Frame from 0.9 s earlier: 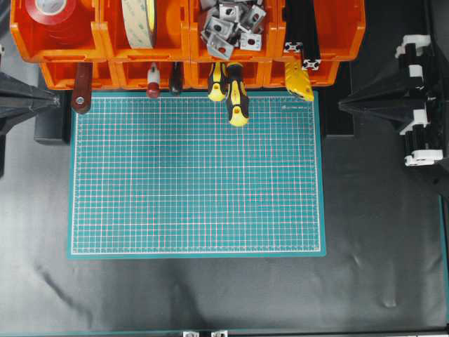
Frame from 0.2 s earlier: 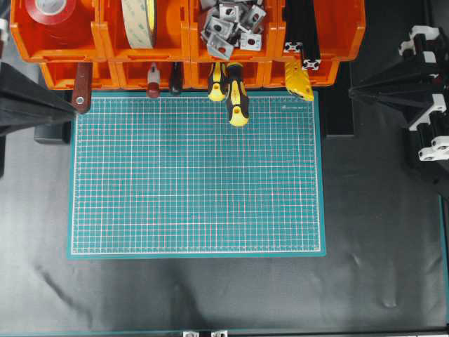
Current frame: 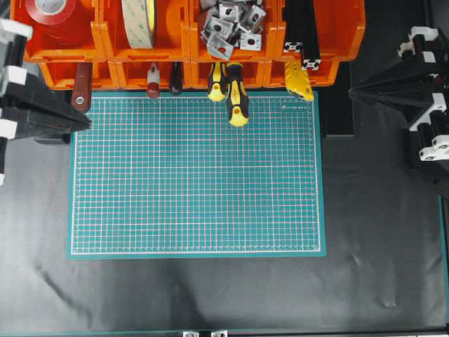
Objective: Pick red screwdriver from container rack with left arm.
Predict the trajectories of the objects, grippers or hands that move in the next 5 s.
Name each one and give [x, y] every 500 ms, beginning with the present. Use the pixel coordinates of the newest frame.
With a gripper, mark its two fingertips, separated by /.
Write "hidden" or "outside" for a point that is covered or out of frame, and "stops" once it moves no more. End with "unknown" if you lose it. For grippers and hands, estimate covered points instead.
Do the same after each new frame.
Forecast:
red screwdriver: [154, 56] [154, 56] [154, 56] [154, 56] [154, 56] [154, 56] [154, 56] [154, 56] [154, 60] [158, 95] [157, 190]
robot's left gripper: [88, 116]/[87, 123] [120, 132]/[118, 138] [134, 142]/[134, 146] [145, 127]/[145, 131] [158, 110]/[158, 114] [164, 96]/[164, 127] [159, 68]/[163, 112] [154, 62]/[160, 105] [157, 78]/[160, 96] [159, 118]/[161, 133] [146, 223]/[147, 236]
robot's right gripper: [356, 97]/[355, 88] [353, 103]/[352, 95] [354, 109]/[353, 101] [361, 120]/[360, 112] [365, 122]/[364, 115] [372, 121]/[371, 113] [375, 120]/[374, 112] [379, 120]/[378, 112] [380, 120]/[379, 112] [381, 120]/[380, 112] [389, 116]/[387, 107]

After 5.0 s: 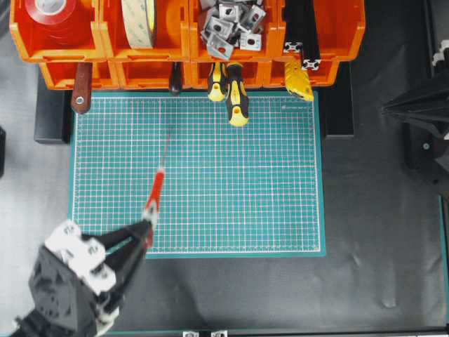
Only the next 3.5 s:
red screwdriver: [157, 190] [171, 217] [178, 185] [191, 172] [204, 160] [208, 168] stops
robot's left gripper: [146, 223]/[147, 236] [159, 258]/[158, 268] [169, 215]/[163, 224] [178, 195]/[170, 204] [198, 178]/[191, 188] [207, 175]/[189, 200] [191, 167]/[180, 210] [108, 117]/[107, 183]
robot's right gripper: [389, 116]/[387, 107] [391, 115]/[390, 107] [399, 111]/[397, 103] [406, 101]/[404, 93] [404, 100]/[402, 92] [402, 101]/[400, 93] [402, 102]/[400, 93] [396, 109]/[394, 101]

